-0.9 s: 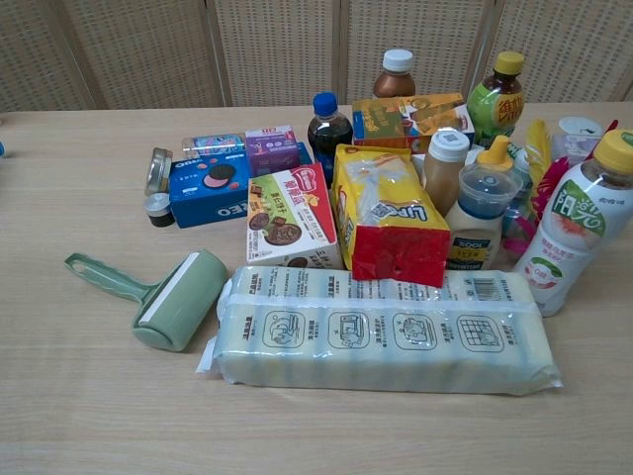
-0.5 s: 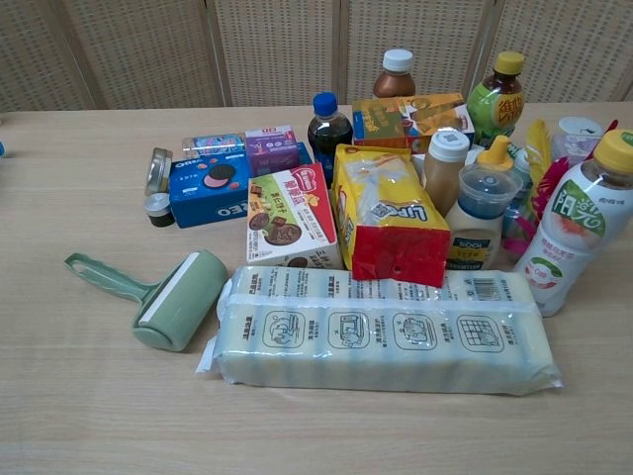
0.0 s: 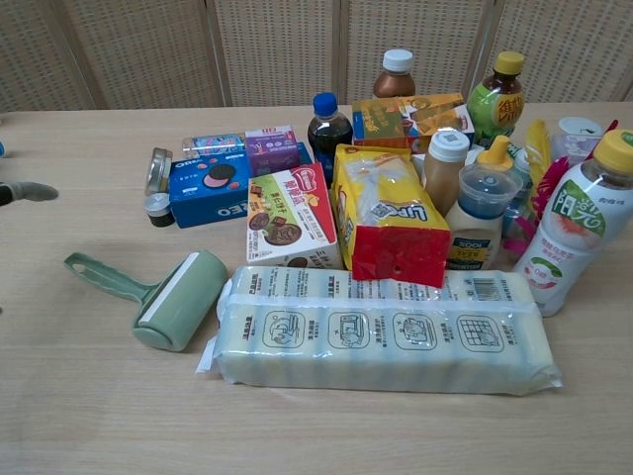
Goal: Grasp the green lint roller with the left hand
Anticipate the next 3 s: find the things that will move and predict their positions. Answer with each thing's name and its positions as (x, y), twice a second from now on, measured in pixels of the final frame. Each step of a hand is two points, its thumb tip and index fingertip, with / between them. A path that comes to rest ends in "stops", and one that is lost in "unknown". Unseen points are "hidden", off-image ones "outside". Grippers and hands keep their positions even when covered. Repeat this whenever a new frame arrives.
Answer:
green lint roller: (163, 295) (163, 295) (163, 295) (163, 293) (152, 268) (125, 202) (97, 131)
left robot hand: (0, 311)/(56, 193) (115, 328)/(160, 220) (161, 343)/(202, 239) (169, 344)/(217, 242) (160, 318)/(203, 217) (138, 255)/(172, 146) (115, 189)/(144, 67)

